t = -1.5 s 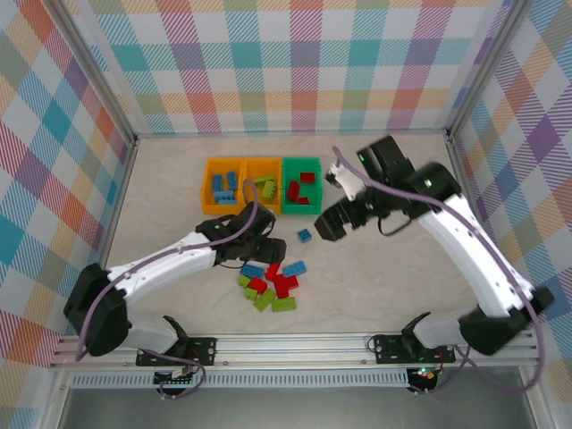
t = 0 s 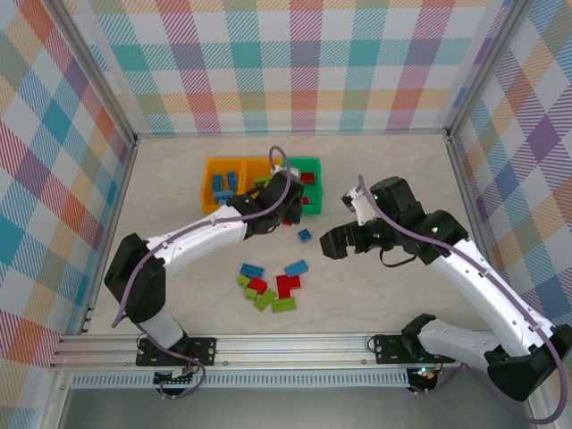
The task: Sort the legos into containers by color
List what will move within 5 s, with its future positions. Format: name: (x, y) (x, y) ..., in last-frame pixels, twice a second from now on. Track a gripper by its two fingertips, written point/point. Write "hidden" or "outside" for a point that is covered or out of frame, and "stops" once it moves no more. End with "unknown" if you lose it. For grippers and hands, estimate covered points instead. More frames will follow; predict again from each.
long red brick: (289, 217) (294, 208) (300, 198) (305, 190) hidden (305, 190) hidden hidden (305, 190) stops
small blue brick: (305, 235) hidden hidden hidden hidden hidden hidden hidden (219, 194) stops
robot's left gripper: (286, 202)/(293, 203) (294, 169)/(306, 171) (277, 161)/(291, 163) (230, 226)/(255, 252) (223, 254)/(245, 284) (221, 249)/(244, 277) (158, 232)/(196, 238) (158, 232)/(196, 237) (162, 232)/(200, 238) (204, 256)/(228, 246) (229, 291)/(246, 277)
robot's right gripper: (322, 244)/(348, 233) (326, 242)/(353, 233) (323, 237)/(351, 232) (306, 244)/(330, 238) (300, 236)/(309, 233) (292, 225)/(300, 223) (239, 183)/(246, 181) (223, 180)/(235, 176) (237, 194)/(253, 186) (287, 222)/(308, 198) (298, 265)/(319, 245)

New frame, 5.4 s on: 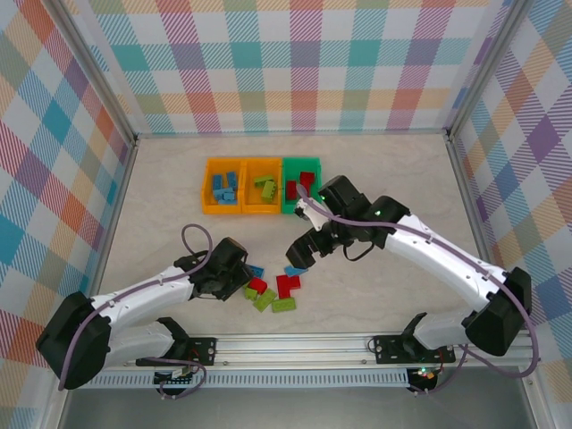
small green brick: (244, 281) hidden hidden hidden hidden (255, 196) (255, 196) (255, 196) (255, 196) hidden hidden
robot's left gripper: (234, 287)/(247, 276) (232, 286)/(237, 282) (235, 218)/(240, 216) (254, 178)/(266, 174) (239, 195)/(256, 190) (242, 282)/(262, 289) (246, 291)/(259, 296) (242, 289)/(258, 294) (247, 284)/(256, 286) (251, 206)/(260, 207) (260, 178)/(272, 179)
robot's right gripper: (290, 258)/(312, 240) (284, 261)/(304, 243) (283, 250)/(304, 231) (295, 251)/(319, 234) (298, 251)/(323, 234) (295, 252)/(319, 235) (295, 252)/(320, 234) (296, 250)/(321, 233) (290, 262)/(310, 244) (283, 271)/(300, 254) (288, 268)/(306, 252)

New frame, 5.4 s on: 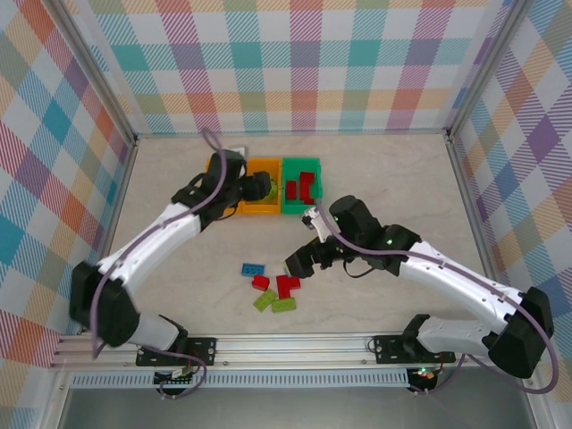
long blue brick: (253, 269) (253, 269) (253, 269) (250, 278) (228, 243) (225, 192) (224, 177) stops
small red brick: (260, 282) (260, 282) (260, 282) (258, 293) stops
robot's left gripper: (243, 182)/(266, 180) (225, 274)/(248, 253) (238, 285)/(254, 261) (241, 284)/(248, 272) (219, 242)/(225, 234) (211, 177)/(217, 171) (208, 177)/(222, 164) (208, 190)/(230, 188) (204, 254)/(225, 279) (208, 259)/(225, 292) (209, 260)/(225, 294)
robot's right gripper: (285, 264)/(305, 248) (279, 259)/(300, 245) (281, 258)/(303, 243) (284, 258)/(306, 243) (282, 268)/(301, 252) (297, 257)/(323, 244) (299, 256)/(326, 243) (279, 288)/(307, 276) (279, 290)/(299, 286) (274, 292)/(289, 290) (278, 288)/(287, 287)

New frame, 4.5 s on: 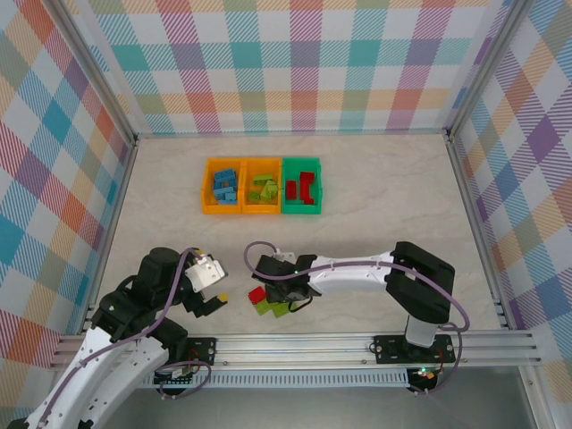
long blue brick: hidden hidden (295, 266) (295, 266) (295, 266) (295, 266) (292, 268) (281, 238) (257, 203) (227, 178) (227, 180)
robot's left gripper: (208, 259)/(225, 292) (209, 260)/(225, 294) (221, 246)/(242, 275) (202, 235)/(235, 242) (235, 250)/(266, 248) (297, 254)/(323, 270) (292, 258)/(304, 270) (288, 242)/(295, 246) (232, 169)/(241, 170) (214, 165)/(229, 164) (215, 162)/(238, 163)
robot's right gripper: (274, 292)/(289, 290) (278, 288)/(287, 286) (288, 219)/(296, 218) (297, 189)/(311, 189) (310, 203)/(333, 199) (340, 233)/(369, 229) (340, 236)/(370, 233) (334, 252)/(360, 248) (316, 270)/(338, 267) (320, 268)/(343, 266) (308, 272)/(335, 276)

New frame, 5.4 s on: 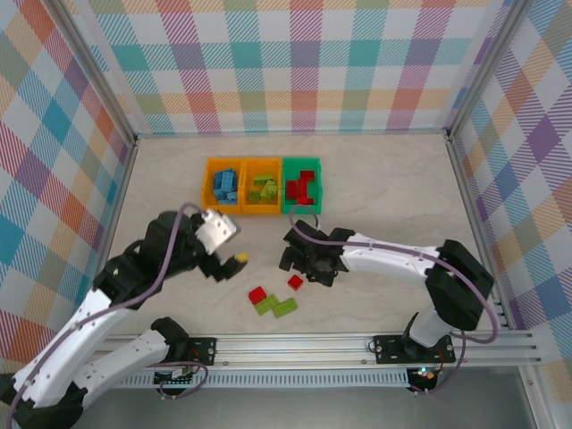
small red brick: (295, 282) hidden hidden hidden hidden (308, 181) (308, 181) (308, 181) hidden hidden hidden
robot's left gripper: (221, 222)/(244, 253) (223, 258)/(234, 295) (223, 252)/(236, 288) (218, 249)/(235, 283) (219, 246)/(237, 280) (214, 247)/(232, 279) (205, 255)/(221, 286) (205, 254)/(223, 285) (215, 245)/(237, 274) (216, 234)/(244, 256) (211, 235)/(240, 252)
robot's right gripper: (288, 266)/(316, 276) (286, 277)/(302, 284) (294, 263)/(304, 266) (305, 182)/(314, 184) (303, 180)/(319, 182) (277, 241)/(297, 234) (252, 305)/(271, 292) (253, 293)/(263, 287) (272, 235)/(282, 233) (295, 176)/(306, 175) (292, 180)/(312, 177)

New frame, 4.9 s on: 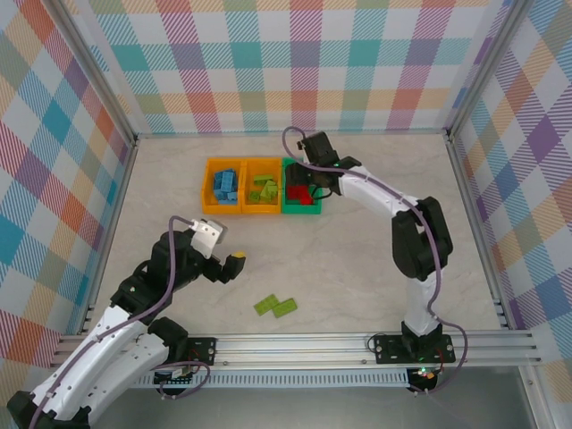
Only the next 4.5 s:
small green brick: (272, 186) (272, 186) (272, 186) (272, 186) (272, 186) (272, 186) hidden hidden (273, 198) (273, 198)
long green brick: (266, 305) (266, 305) (266, 305) (266, 305) (265, 304) hidden hidden hidden hidden (255, 196)
robot's left gripper: (213, 234)/(241, 252) (229, 240)/(253, 257) (259, 284)/(276, 309) (254, 296)/(265, 315) (253, 301)/(262, 316) (258, 301)/(262, 309) (263, 249)/(269, 254) (257, 186)/(271, 191) (239, 187)/(260, 196) (210, 257)/(227, 291)
robot's right gripper: (292, 175)/(310, 173) (305, 229)/(327, 224) (313, 247)/(337, 243) (313, 246)/(338, 242) (317, 246)/(342, 242) (320, 247)/(344, 242) (318, 244)/(341, 241) (318, 245)/(342, 243) (306, 263)/(332, 258) (274, 312)/(304, 299)

